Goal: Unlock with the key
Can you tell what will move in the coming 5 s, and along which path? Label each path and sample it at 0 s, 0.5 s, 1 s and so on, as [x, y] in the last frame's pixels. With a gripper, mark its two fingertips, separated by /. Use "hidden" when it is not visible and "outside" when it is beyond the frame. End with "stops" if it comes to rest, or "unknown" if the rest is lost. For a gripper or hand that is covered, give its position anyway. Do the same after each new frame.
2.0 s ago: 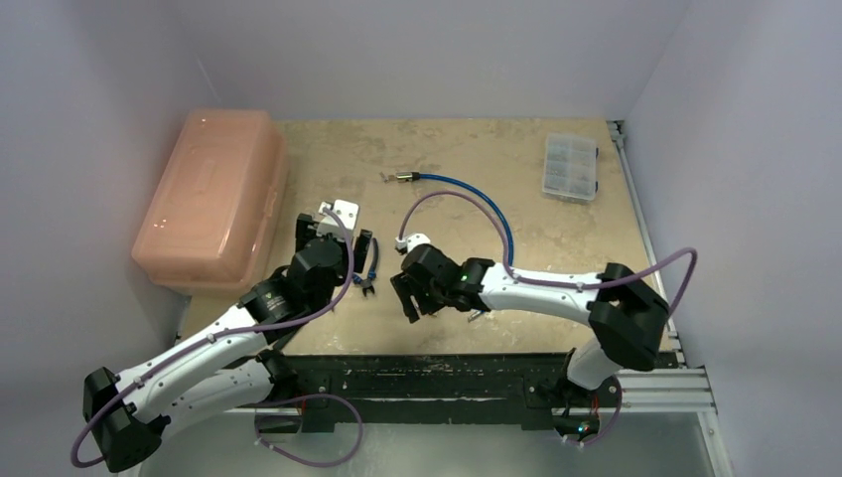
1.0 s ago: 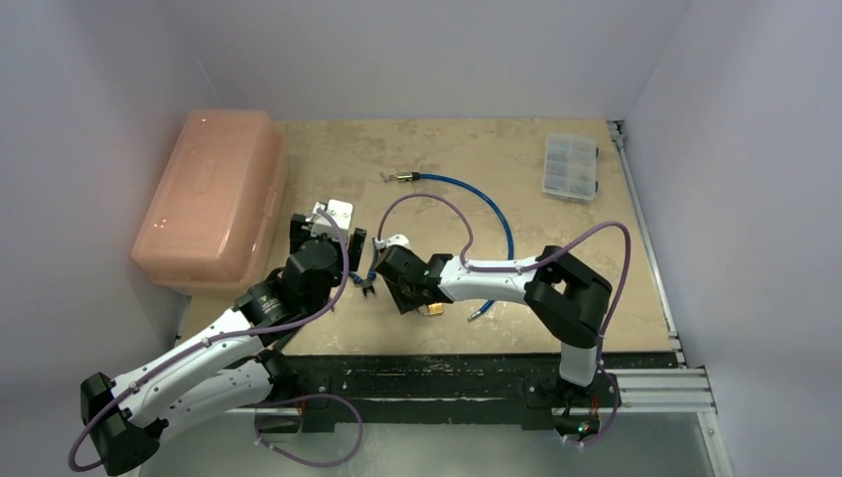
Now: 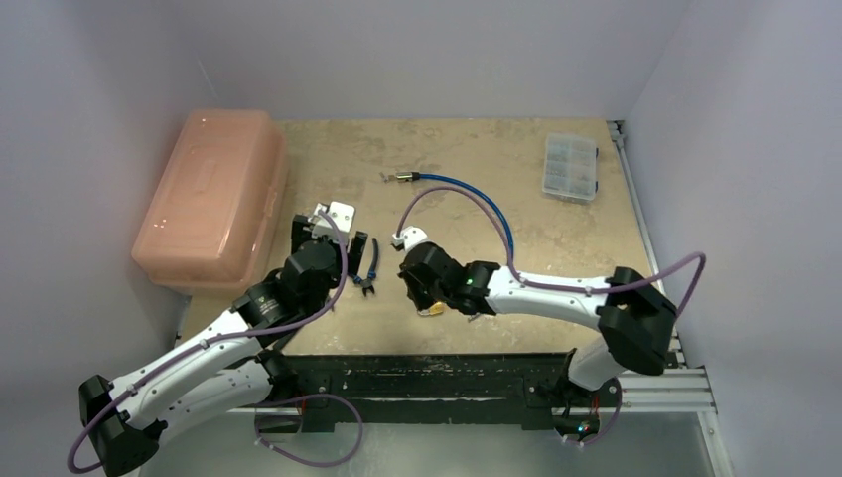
small key: hidden [414, 298] [413, 304] [411, 308] [410, 310] [410, 301] [412, 284] [414, 267] stops
robot's left gripper: [316, 227]/[354, 237] [362, 240]/[383, 260] [407, 281]/[411, 303] [414, 295]/[416, 306] [417, 301]/[417, 304] [415, 297]/[415, 300] [407, 264]/[408, 267] [412, 254]/[413, 256] stops
robot's right gripper: [410, 294]/[411, 294] [417, 300]/[417, 299] [414, 308]/[415, 308] [410, 311]/[410, 311] [411, 313]/[411, 313] [409, 319]/[414, 304] [414, 311]/[429, 279] [411, 290]/[426, 264] [407, 280]/[420, 260] [407, 276]/[415, 262] [408, 272]/[411, 266]

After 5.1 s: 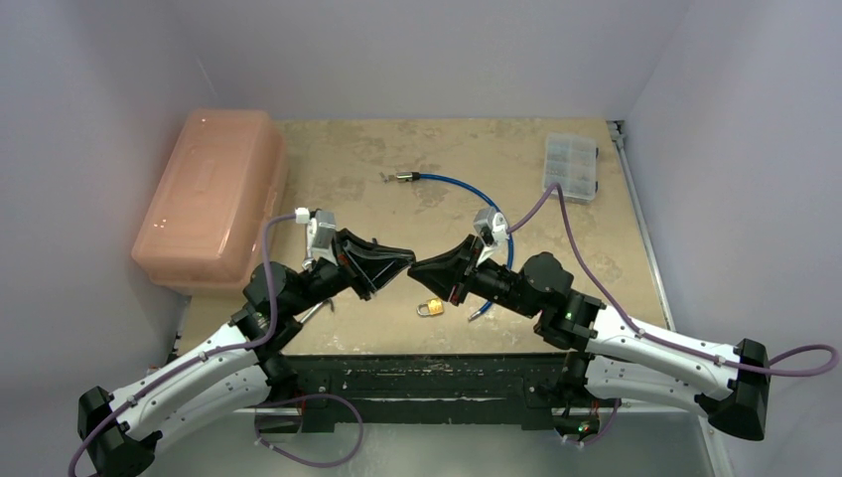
small key: [413, 265] [412, 268] [411, 272] [413, 275] [434, 271] [473, 261] [489, 261] [492, 261] stops
robot's left gripper: [413, 253]/[413, 255] [410, 255]/[411, 257] [407, 261]/[408, 263] [399, 253]/[405, 268] [404, 256]/[413, 266] [414, 290]/[422, 291] [424, 316]/[432, 316] [421, 313]/[428, 313] [420, 293]/[426, 293] [417, 286]/[436, 290] [438, 279]/[461, 298]
robot's right gripper: [409, 271]/[411, 267] [411, 271]/[412, 269] [412, 276]/[413, 274] [414, 281]/[416, 279] [428, 275]/[430, 273] [479, 264]/[482, 263] [489, 264]/[492, 264] [493, 264]/[495, 264] [492, 268]/[495, 267] stops

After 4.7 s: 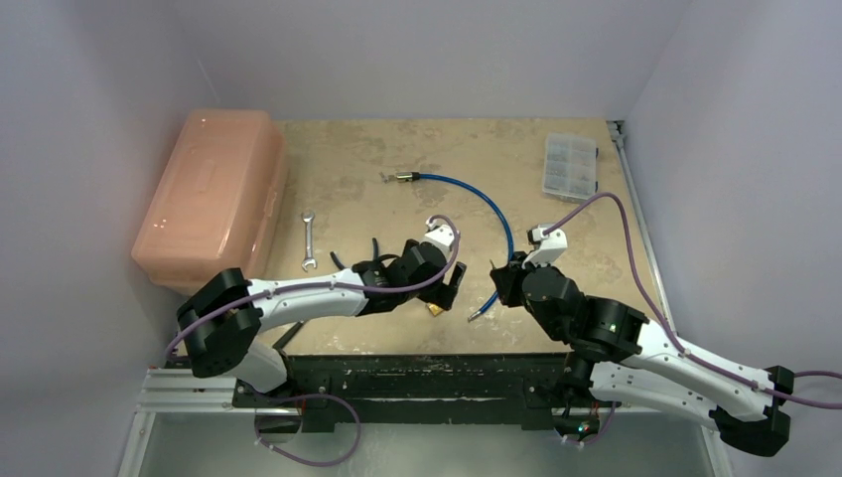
brass padlock: [438, 304] hidden hidden hidden hidden hidden [429, 278] [426, 268] [418, 268] [421, 266] [427, 262]
small key: [492, 266] [496, 269] [497, 270] [496, 269] [495, 269] [495, 269] [493, 270] [489, 269] [482, 271] [474, 275] [465, 279]
robot's left gripper: [424, 275]/[455, 291] [435, 288]/[454, 308] [431, 295]/[446, 312] [431, 295]/[445, 311] [436, 300]/[441, 306] [428, 300]/[438, 309] [423, 284]/[435, 289] [418, 267]/[430, 268] [416, 265]/[425, 261] [427, 269]/[430, 263] [426, 264]/[429, 254]
robot's right gripper: [493, 270]/[496, 270] [497, 271]/[500, 271] [497, 271]/[500, 271] [496, 272]/[499, 271] [495, 273]/[497, 273] [495, 274]/[497, 273] [494, 274]/[496, 274] [490, 274]/[492, 274] [483, 275]/[486, 274] [475, 277]/[477, 277] [467, 283]/[469, 282]

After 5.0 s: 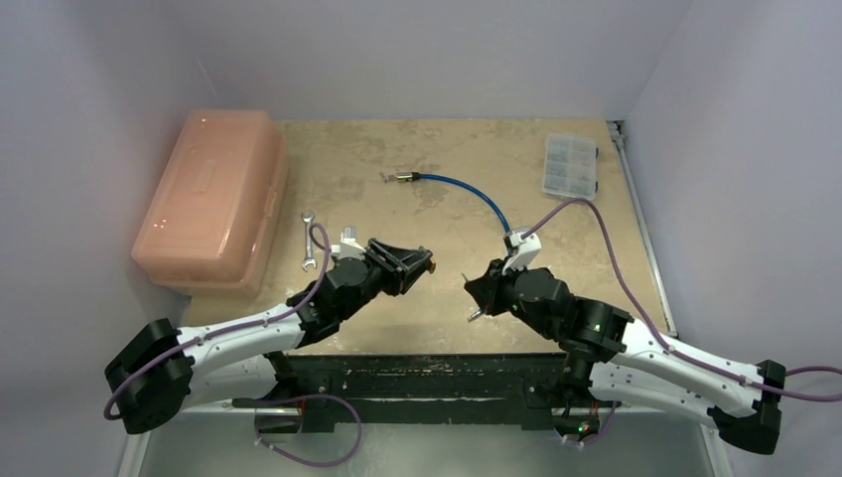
small key: [464, 279] [448, 285] [434, 286] [433, 281] [434, 278] [435, 277] [434, 277] stops
robot's right gripper: [466, 283]/[469, 283] [452, 290]/[454, 289] [436, 289]/[439, 289] [432, 287]/[435, 286] [437, 280]/[439, 279] [438, 279]/[440, 278] [437, 278]/[440, 278] [435, 278]/[437, 278] stops

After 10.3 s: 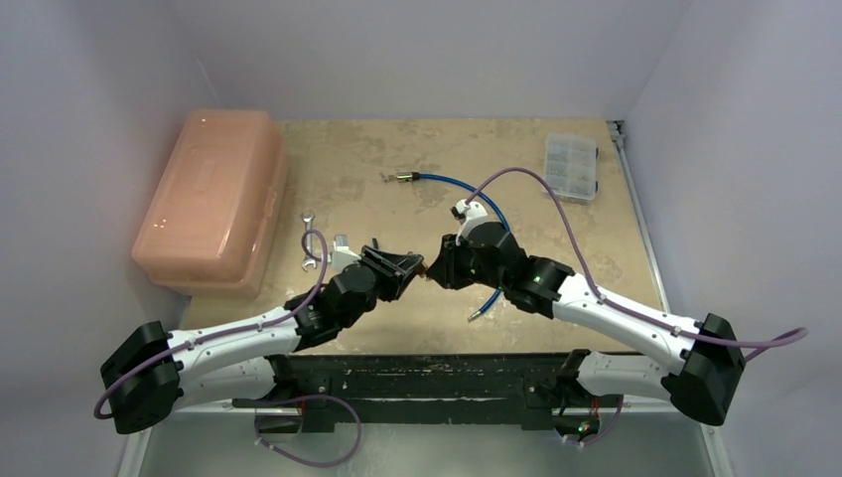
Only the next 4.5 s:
brass padlock: [417, 266] [417, 266] [417, 266] [416, 264] [416, 254] [418, 239] [423, 228] [425, 229] [427, 246] [428, 256]
small key: [426, 277] [426, 277] [425, 277] [424, 275] [424, 267] [426, 255] [429, 248] [431, 249] [434, 263] [435, 273]
robot's left gripper: [416, 267]/[420, 257] [417, 268]/[420, 257] [416, 268]/[420, 258] [414, 267]/[418, 257] [415, 257]/[420, 248] [418, 241]/[423, 234] [425, 230]/[429, 226] [428, 227]/[429, 226] [426, 252]/[429, 245] [428, 260]/[432, 251]
robot's right gripper: [428, 270]/[433, 269] [427, 272]/[430, 271] [426, 272]/[426, 272] [424, 271]/[424, 271] [424, 262]/[425, 262] [425, 250]/[425, 249] [429, 242]/[429, 242] [428, 241]/[428, 241] [430, 268]/[441, 257] [433, 267]/[451, 254]

